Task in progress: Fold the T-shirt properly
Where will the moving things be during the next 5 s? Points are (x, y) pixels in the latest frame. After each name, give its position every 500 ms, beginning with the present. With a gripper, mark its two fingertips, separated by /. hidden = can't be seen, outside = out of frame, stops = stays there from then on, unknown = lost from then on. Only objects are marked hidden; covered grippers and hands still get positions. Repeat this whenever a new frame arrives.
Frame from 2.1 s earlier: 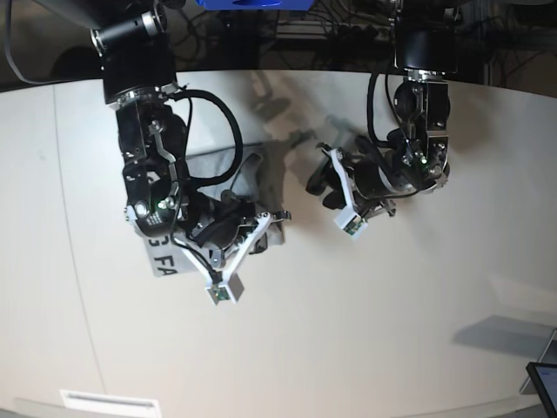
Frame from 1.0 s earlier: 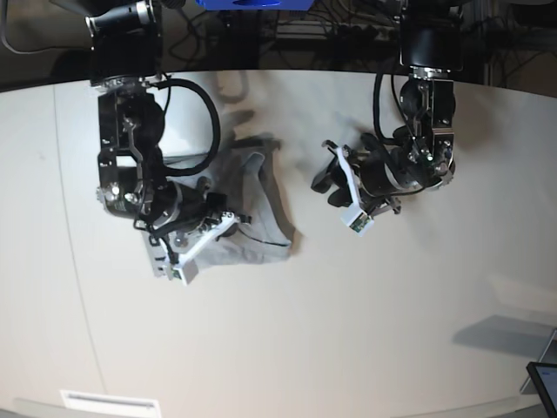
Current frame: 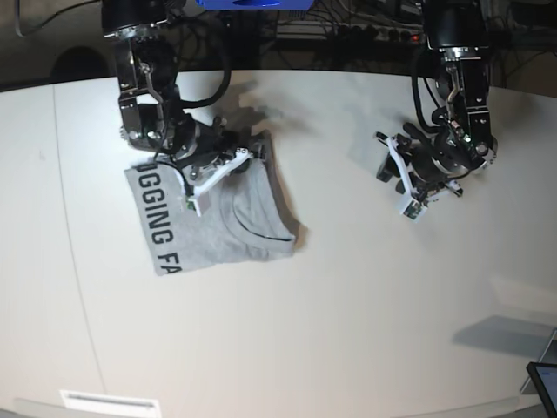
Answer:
grey T-shirt with black lettering: (211, 209) (213, 209) (215, 208) (217, 208) (217, 208) (217, 208) (217, 208) (217, 208) (218, 209) (222, 215) (226, 220)
robot's left gripper: (393, 181)/(378, 170) (394, 182)/(378, 171) (390, 175)/(374, 164) (383, 171)/(367, 159) (351, 141)/(336, 127) (297, 118)/(283, 102) (275, 120)/(262, 103) (271, 136)/(258, 120) (272, 147)/(260, 131) (288, 166)/(276, 150) (310, 199)/(298, 183)
robot's right gripper: (241, 167)/(240, 167) (240, 170)/(240, 170) (222, 237)/(222, 237) (209, 211)/(209, 211) (154, 249)/(154, 249) (161, 272)/(161, 272) (163, 279)/(163, 279) (147, 273)/(146, 273) (145, 267)/(145, 267) (146, 261)/(145, 261) (149, 251)/(149, 251)

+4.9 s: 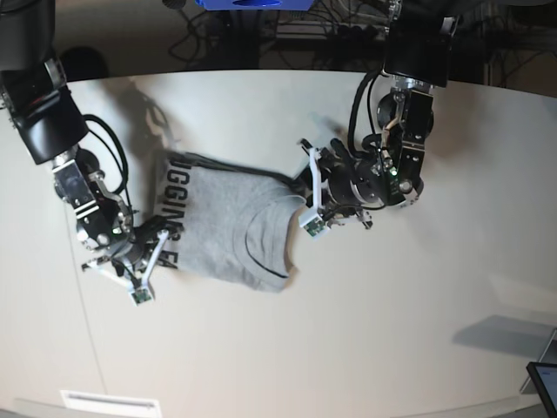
grey T-shirt with black lettering: (225, 219) (228, 221) (231, 222) (233, 224) (231, 224) (230, 224) (228, 224) (228, 224) (230, 225) (231, 230) (226, 237)
robot's left gripper: (308, 193)/(296, 177) (313, 210)/(301, 195) (345, 184)/(331, 168) (319, 169)/(305, 152) (301, 178)/(288, 163) (304, 197)/(291, 183) (303, 200)/(290, 185) (305, 201)/(292, 186) (308, 205)/(295, 191) (310, 223)/(298, 209) (306, 243)/(293, 231)
robot's right gripper: (146, 255)/(146, 255) (148, 224)/(147, 225) (124, 236)/(123, 236) (138, 265)/(137, 266) (143, 265)/(143, 265) (116, 266)/(116, 267) (118, 279)/(118, 280) (135, 265)/(135, 266) (136, 252)/(136, 252) (125, 236)/(125, 236) (114, 232)/(114, 232)

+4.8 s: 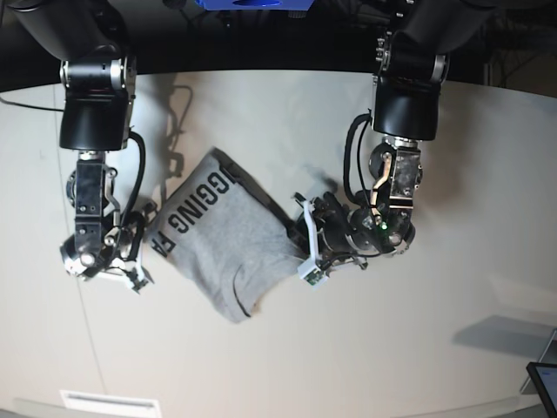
grey T-shirt with black lettering: (227, 236) (224, 239) (203, 237) (192, 239) (191, 237) stops
robot's left gripper: (306, 235)/(293, 222) (310, 252)/(298, 239) (271, 260)/(259, 247) (258, 270)/(246, 258) (249, 272)/(238, 259) (248, 276)/(236, 263) (237, 282)/(226, 269) (269, 283)/(258, 268) (392, 283)/(375, 267) (370, 170)/(369, 170) (366, 123)/(366, 123)
robot's right gripper: (118, 234)/(118, 234) (110, 246)/(110, 246) (109, 255)/(109, 255) (100, 237)/(99, 237) (117, 219)/(117, 219) (127, 206)/(127, 206) (136, 197)/(136, 197) (100, 211)/(100, 211) (98, 246)/(97, 247) (82, 216)/(81, 216) (35, 146)/(35, 146)

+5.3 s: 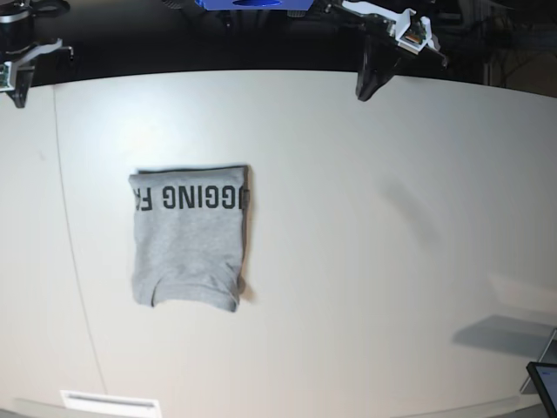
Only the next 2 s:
robot's left gripper: (361, 94)/(361, 94) outside outside outside outside
robot's right gripper: (17, 104)/(16, 104) (28, 27)/(28, 27) outside outside (157, 17)/(157, 17)

